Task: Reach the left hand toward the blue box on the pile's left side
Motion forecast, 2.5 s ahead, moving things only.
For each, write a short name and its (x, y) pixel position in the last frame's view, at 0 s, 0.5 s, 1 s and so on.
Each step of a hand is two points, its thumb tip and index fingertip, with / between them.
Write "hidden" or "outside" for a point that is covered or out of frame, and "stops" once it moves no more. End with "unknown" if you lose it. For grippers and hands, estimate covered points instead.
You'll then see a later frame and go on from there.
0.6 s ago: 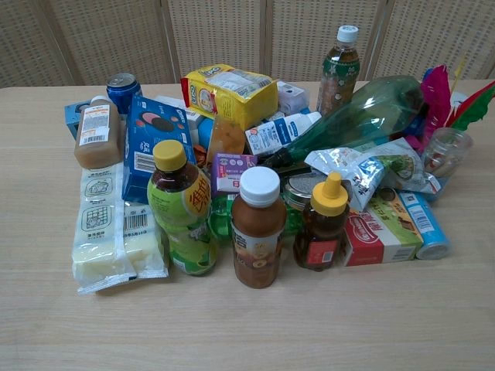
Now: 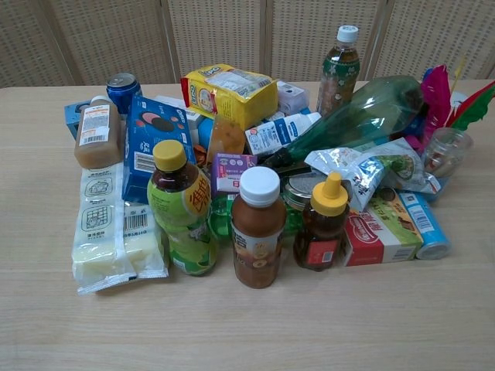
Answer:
blue Oreo box: (158, 149) (158, 149) (158, 149) (161, 152) (173, 154) (178, 141)
five-fingered robot hand: outside (24, 162)/(73, 98) (87, 157)/(133, 95) (115, 162)/(163, 104) (136, 163)/(187, 111) (143, 148)/(179, 115)

